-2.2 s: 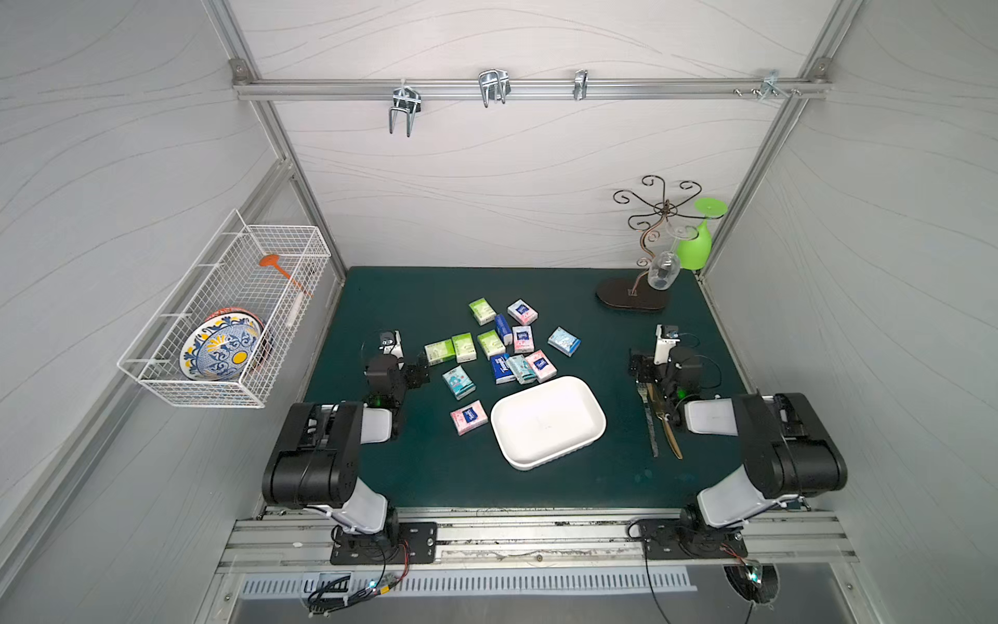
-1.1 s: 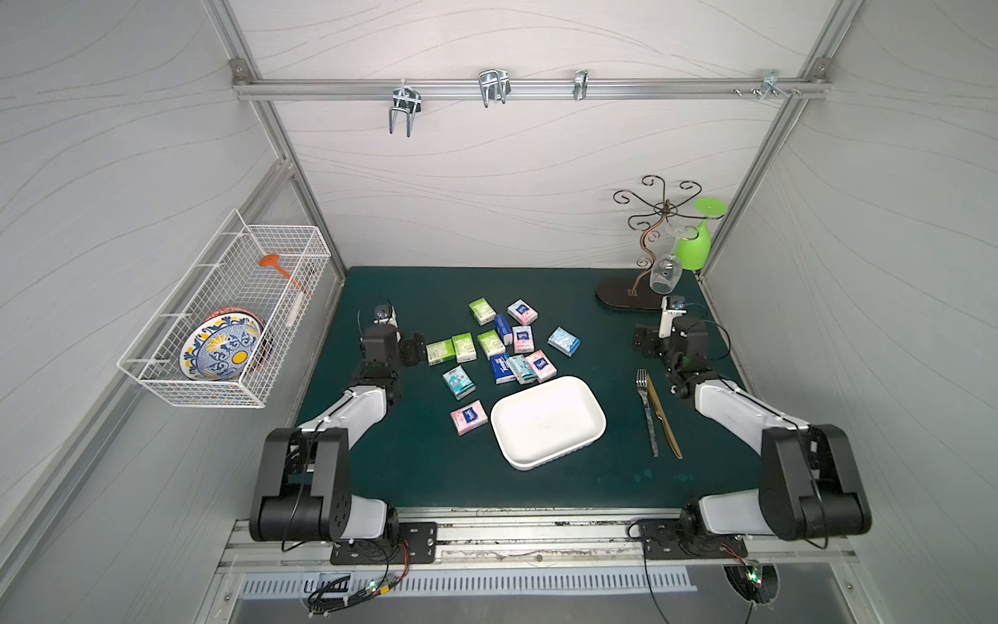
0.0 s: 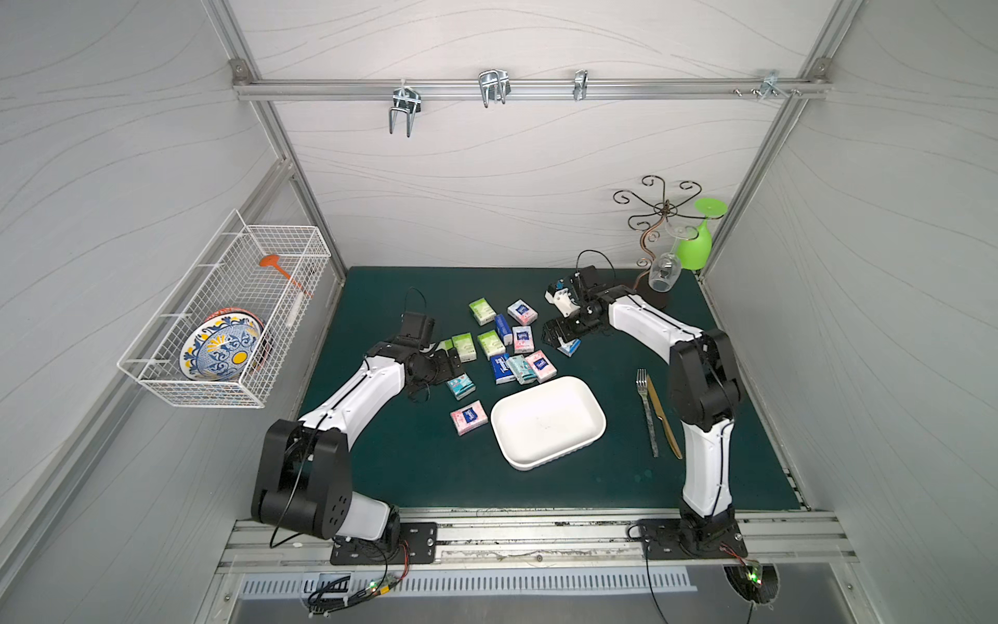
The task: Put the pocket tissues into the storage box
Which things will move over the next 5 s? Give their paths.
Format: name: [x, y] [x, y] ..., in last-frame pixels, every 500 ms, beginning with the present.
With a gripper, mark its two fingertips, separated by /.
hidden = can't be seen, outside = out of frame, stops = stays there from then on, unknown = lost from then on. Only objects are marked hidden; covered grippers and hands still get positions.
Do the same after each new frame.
light blue tissue pack: [564, 342] [566, 343] [566, 343] [570, 346] [577, 394] [575, 419] [577, 408] [591, 402] stops
white storage box: [547, 423] [547, 423] [547, 423] [547, 423] [547, 423] [547, 423] [550, 423] [568, 417] stops
right gripper: [549, 343]/[577, 337] [553, 346]/[579, 339] [555, 346]/[578, 339] [559, 349]/[581, 340] [565, 396]/[589, 387] [563, 420]/[588, 412] [563, 411]/[588, 402] [573, 407]/[602, 397] [572, 400]/[603, 389] [550, 387]/[580, 376] [524, 374]/[554, 362]

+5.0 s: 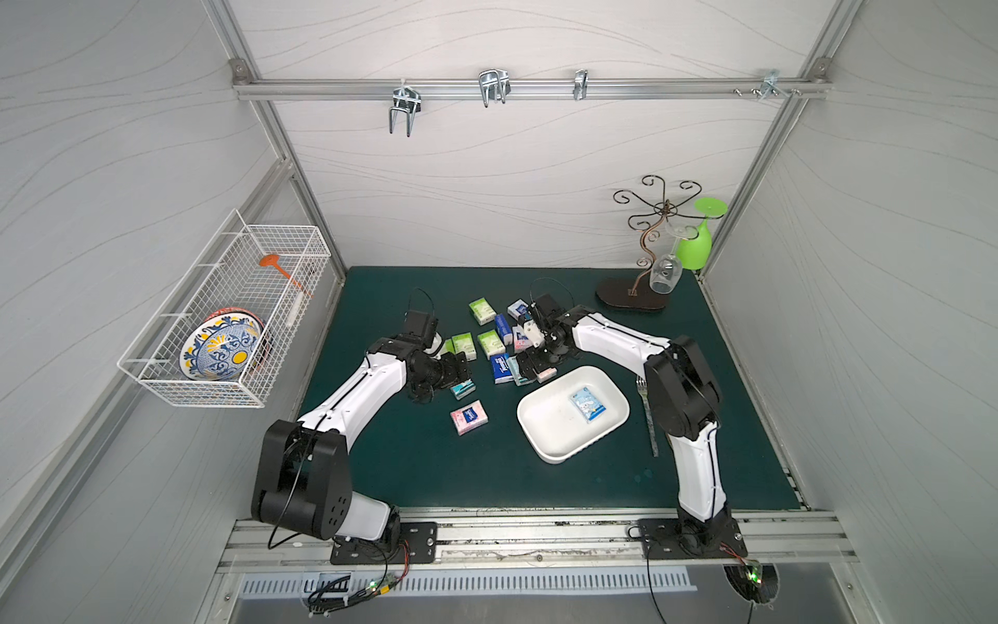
pink tissue pack: [541, 365] [541, 363] [542, 363] [545, 360] [556, 363] [575, 401] [582, 422] [579, 417] stops
right gripper: [524, 374]/[554, 362] [529, 367]/[557, 356] [531, 365]/[557, 356] [534, 362]/[558, 355] [546, 366]/[569, 357] [563, 406]/[587, 396] [569, 428]/[593, 417] [567, 424]/[590, 412] [564, 421]/[589, 408] [555, 415]/[587, 401] [532, 397]/[563, 385]

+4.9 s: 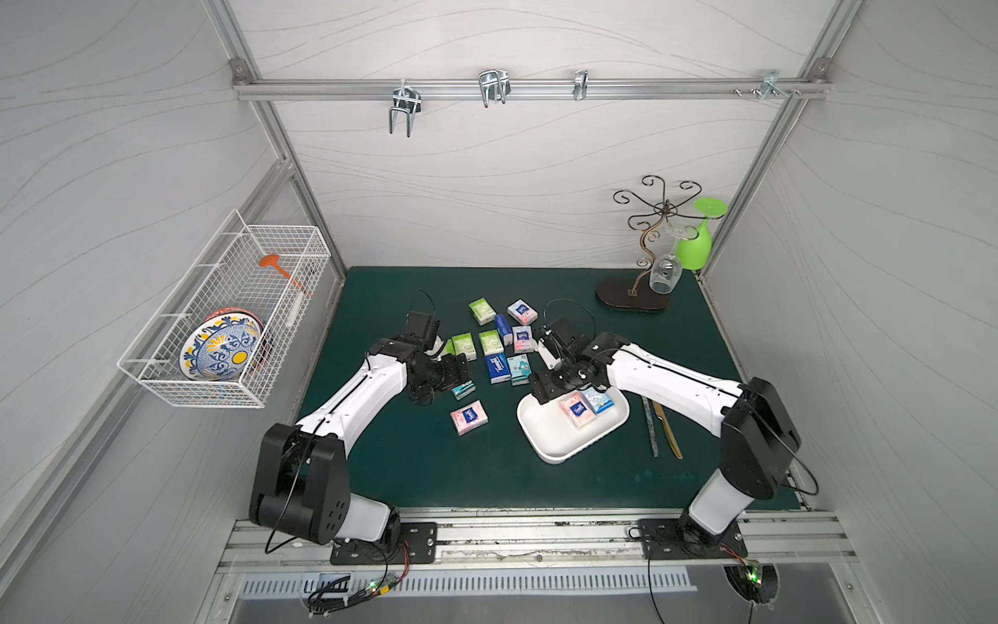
teal tissue pack: [519, 370] [519, 370] [519, 370] [519, 370] [519, 371] [522, 367] [548, 389] [565, 427] stops
right gripper: [538, 401]/[569, 388] [508, 381]/[538, 371] [508, 375]/[536, 368] [508, 372]/[534, 366] [508, 374]/[530, 370] [511, 371]/[533, 365] [538, 396]/[559, 387] [555, 436]/[577, 425] [552, 434]/[574, 423] [549, 431]/[575, 418] [523, 404]/[552, 392]

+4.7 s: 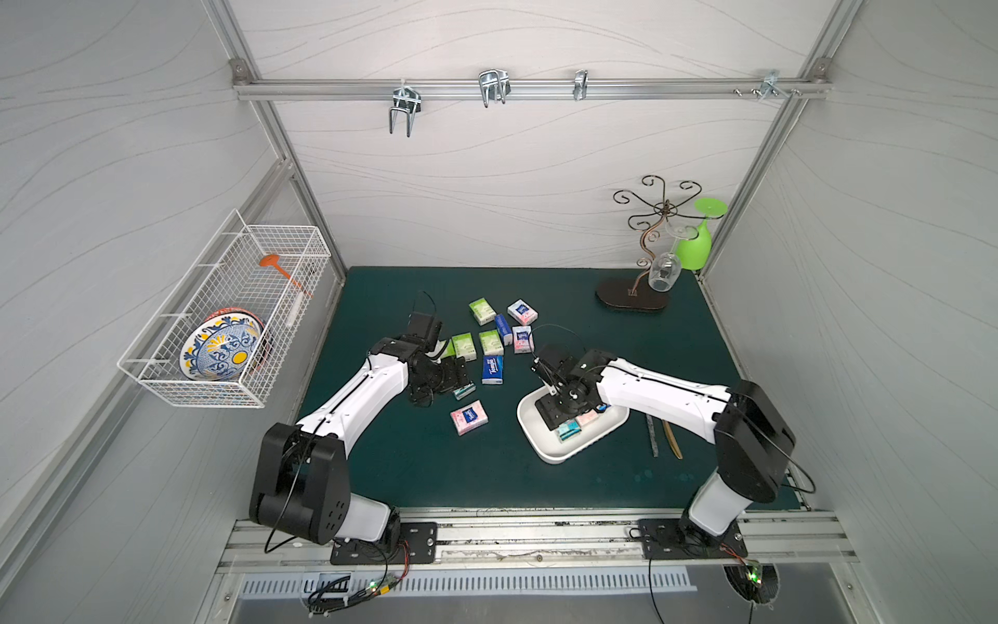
dark blue tissue pack: [493, 370] [493, 370] [493, 370] [494, 371] [497, 370] [511, 373] [540, 414] [537, 429] stops
left gripper: [446, 392]/[466, 382] [444, 398]/[465, 390] [437, 398]/[453, 387] [434, 398]/[448, 385] [434, 398]/[448, 385] [435, 399]/[450, 387] [436, 399]/[453, 387] [438, 399]/[455, 387] [448, 407]/[467, 395] [456, 416]/[481, 404] [455, 419]/[488, 406]
right gripper: [546, 426]/[574, 412] [508, 390]/[538, 379] [486, 384]/[517, 376] [480, 377]/[507, 373] [486, 375]/[509, 372] [505, 383]/[526, 375] [532, 425]/[554, 415] [529, 436]/[551, 426] [532, 429]/[556, 417] [548, 414]/[571, 402] [561, 406]/[578, 392]

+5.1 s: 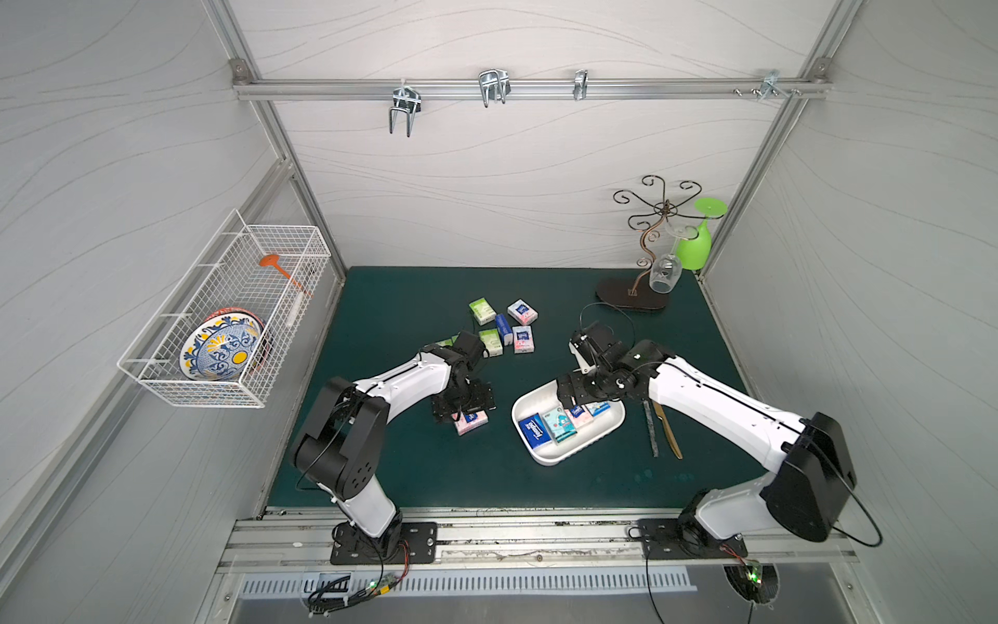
pink tissue pack: [469, 418] [469, 418] [474, 412] [521, 407] [530, 404] [530, 405] [537, 404] [547, 402] stops
left gripper: [454, 420]/[490, 406] [455, 420]/[485, 407] [460, 415]/[488, 402] [508, 411]/[537, 400] [518, 409]/[548, 398] [517, 410]/[553, 396] [517, 410]/[554, 393] [495, 395]/[527, 380] [456, 381]/[482, 368] [442, 384]/[467, 370] [445, 385]/[469, 371]
right gripper: [563, 406]/[579, 390] [574, 401]/[586, 384] [580, 396]/[590, 379] [594, 392]/[601, 374] [596, 392]/[603, 374] [596, 392]/[603, 374] [593, 392]/[601, 376] [573, 397]/[585, 383] [548, 398]/[562, 388] stops

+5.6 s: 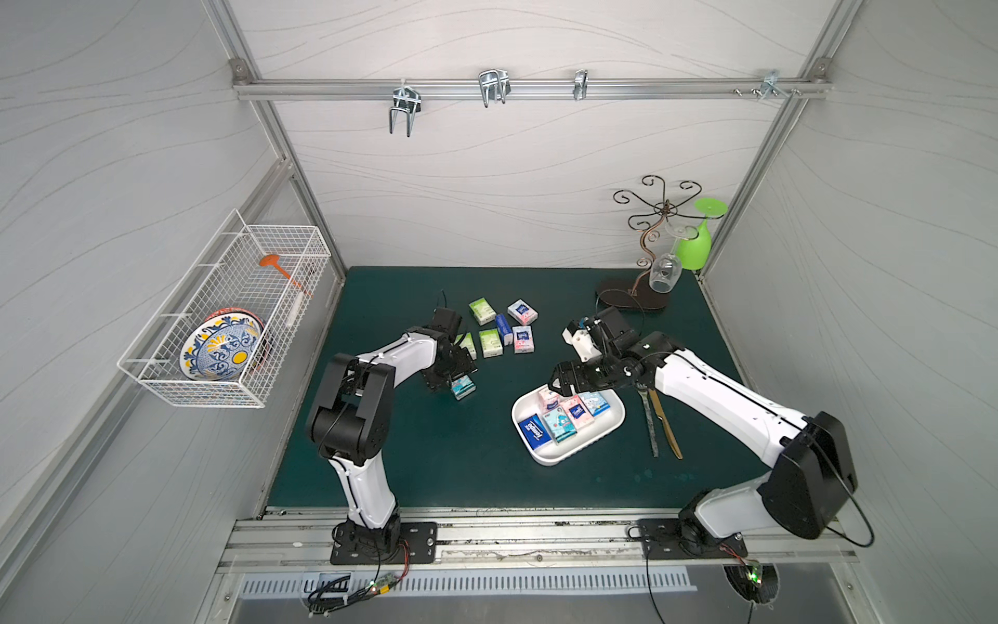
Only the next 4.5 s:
teal tissue pack: [460, 384] [470, 381] [480, 378] [509, 394] [524, 406] [530, 406] [532, 409] hidden hidden hidden
left gripper: [448, 385]/[471, 373] [458, 384]/[481, 372] [468, 382]/[491, 371] [499, 400]/[523, 389] [513, 412]/[536, 401] [518, 409]/[544, 398] [518, 406]/[549, 392] [484, 394]/[511, 382] [451, 383]/[472, 372] [443, 382]/[463, 371]
right gripper: [550, 392]/[563, 379] [559, 392]/[571, 378] [567, 392]/[579, 378] [584, 393]/[595, 379] [586, 392]/[597, 378] [585, 392]/[596, 378] [582, 395]/[593, 381] [551, 406]/[563, 396] [521, 417]/[534, 410] [508, 417]/[522, 409]

